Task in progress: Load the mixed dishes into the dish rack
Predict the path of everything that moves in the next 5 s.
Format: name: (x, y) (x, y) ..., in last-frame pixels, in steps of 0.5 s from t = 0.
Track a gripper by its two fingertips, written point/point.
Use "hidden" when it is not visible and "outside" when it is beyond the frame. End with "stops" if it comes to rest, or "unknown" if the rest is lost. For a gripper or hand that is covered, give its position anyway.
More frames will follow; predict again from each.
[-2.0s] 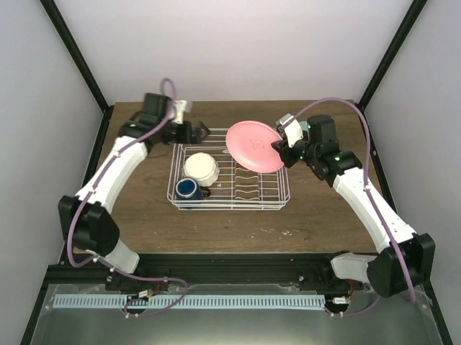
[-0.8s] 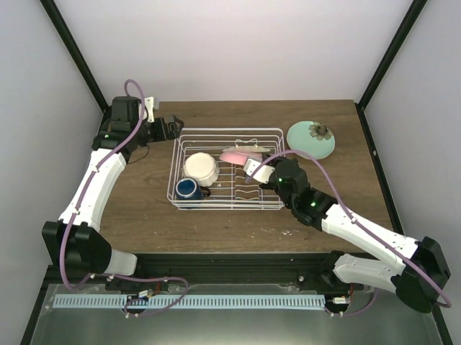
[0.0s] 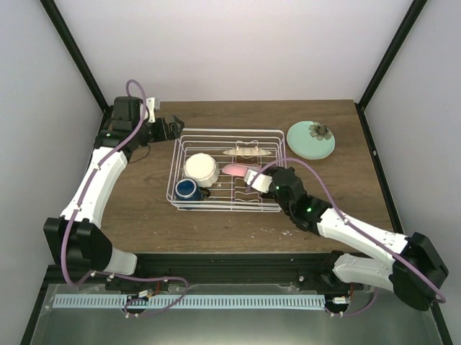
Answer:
mint green flower plate: (310, 140) (310, 140) (310, 140) (310, 140) (310, 140) (310, 140) (310, 140) (308, 139) (305, 138) (309, 135) (319, 126)
robot's left gripper: (161, 128)/(184, 125) (162, 129)/(185, 126) (163, 128)/(185, 124) (165, 124)/(187, 120) (166, 121)/(187, 117) (168, 121)/(189, 117) (168, 119)/(189, 115) stops
robot's right gripper: (261, 169)/(263, 166) (254, 180)/(260, 164) (242, 198)/(251, 169) (233, 148)/(256, 128) (312, 108)/(332, 114) (330, 133)/(346, 143) (325, 146)/(337, 157) (323, 144)/(329, 151) (322, 147)/(323, 148) (324, 145)/(324, 145) (340, 130)/(341, 131)

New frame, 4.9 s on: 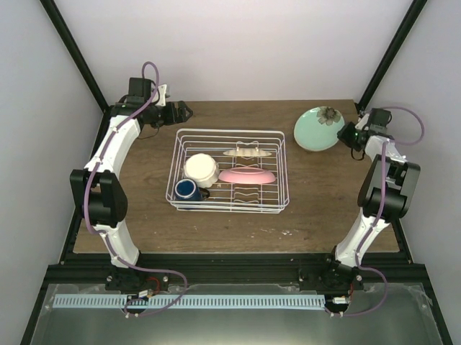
mint green flower plate: (319, 129) (317, 117) (306, 113) (284, 128) (270, 142) (262, 156) (258, 175) (258, 173) (255, 167) (253, 167) (248, 175)
robot's left gripper: (171, 118)/(192, 113) (172, 121)/(192, 116) (173, 124)/(193, 119) (173, 125)/(193, 121) (173, 127)/(193, 122) (174, 128)/(193, 124) stops
robot's right gripper: (339, 133)/(339, 133) (340, 121)/(341, 122) (332, 116)/(332, 116) (311, 126)/(312, 125) (294, 135)/(294, 135) (289, 146)/(290, 146) (283, 164)/(284, 163) (283, 162)/(283, 161) (277, 155)/(278, 154) (273, 154)/(274, 154) (265, 163)/(266, 162)

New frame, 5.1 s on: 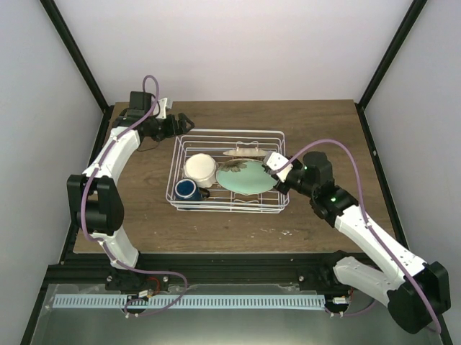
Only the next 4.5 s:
mint green flower plate: (248, 176) (248, 178) (244, 180) (243, 178) (247, 183) (245, 186) stops
dark blue mug: (189, 190) (189, 190) (188, 186) (188, 182) stops
robot's left gripper: (174, 131)/(193, 125) (174, 131)/(194, 125) (175, 132)/(194, 125) (175, 131)/(194, 125) (175, 131)/(194, 125) (175, 133)/(194, 127) (175, 133)/(194, 127) (171, 129)/(191, 123) (137, 114)/(156, 104) (129, 133)/(150, 124)
robot's right gripper: (265, 164)/(265, 163) (266, 166)/(267, 165) (262, 172)/(263, 171) (263, 171)/(263, 170) (263, 181)/(263, 180) (263, 187)/(267, 180) (249, 200)/(263, 173) (226, 171)/(246, 145) (284, 96)/(312, 91) (320, 135)/(343, 142)

